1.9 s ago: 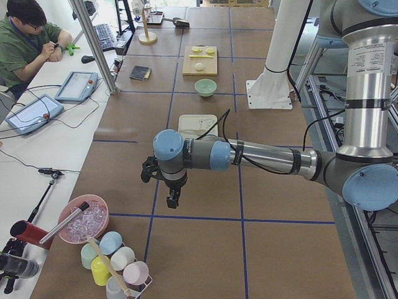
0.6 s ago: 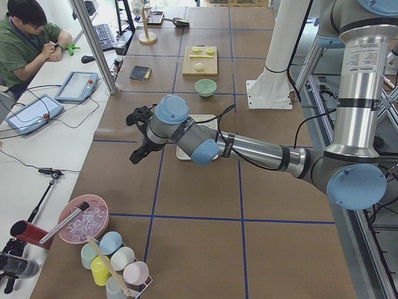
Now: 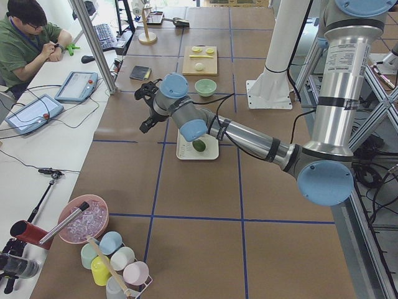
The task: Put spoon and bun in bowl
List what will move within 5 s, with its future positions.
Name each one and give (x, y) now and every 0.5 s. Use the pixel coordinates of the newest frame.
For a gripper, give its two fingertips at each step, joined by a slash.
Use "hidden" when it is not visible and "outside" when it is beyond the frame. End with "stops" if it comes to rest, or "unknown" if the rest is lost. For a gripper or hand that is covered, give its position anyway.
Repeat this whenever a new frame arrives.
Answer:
white spoon: hidden (195, 131) (195, 131) (195, 131) (195, 131) (195, 131) (196, 128) (196, 115) (197, 90) stops
robot's left gripper: (146, 131)/(161, 118) (167, 128)/(176, 115) (179, 129)/(182, 119) (185, 132)/(187, 122) (188, 134)/(190, 124) (188, 134)/(189, 129) (188, 132)/(189, 130) (187, 119)/(187, 117) (192, 94)/(191, 92) (197, 88)/(196, 86) (198, 91)/(197, 84)

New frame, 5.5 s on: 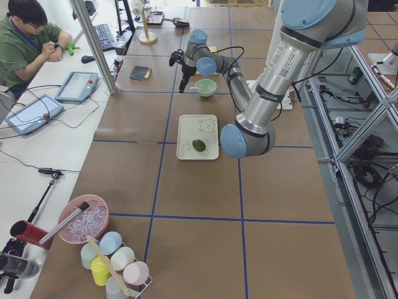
white round bun: hidden (199, 66) (199, 66) (199, 66) (199, 66) (199, 66) (199, 66) (199, 66) (200, 67) (201, 70) (204, 78)
robot's left gripper: (180, 93)/(186, 83) (148, 126)/(160, 115) (156, 178)/(164, 161) (176, 207)/(180, 185) (182, 218)/(186, 196) stops
robot's right gripper: (194, 2)/outside (194, 2)/outside (193, 2)/outside (192, 6)/(188, 2) (193, 19)/(189, 15) (194, 44)/(191, 38) (196, 64)/(194, 57) (200, 69)/(197, 63) (200, 68)/(199, 66) (202, 73)/(202, 72) (208, 82)/(207, 81)

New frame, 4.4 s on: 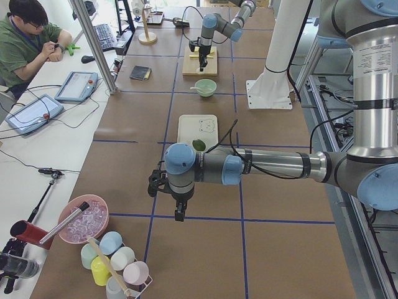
white round bun: (201, 69) (203, 77) (205, 84) (207, 90) stops
robot's right gripper: (201, 71)/(201, 70) (207, 81)/(207, 80) (209, 86)/(207, 81) (205, 81)/(202, 73) (189, 56)/(186, 49) (181, 23)/(177, 17) (196, 9)/(194, 4) (203, 6)/(202, 0) stops

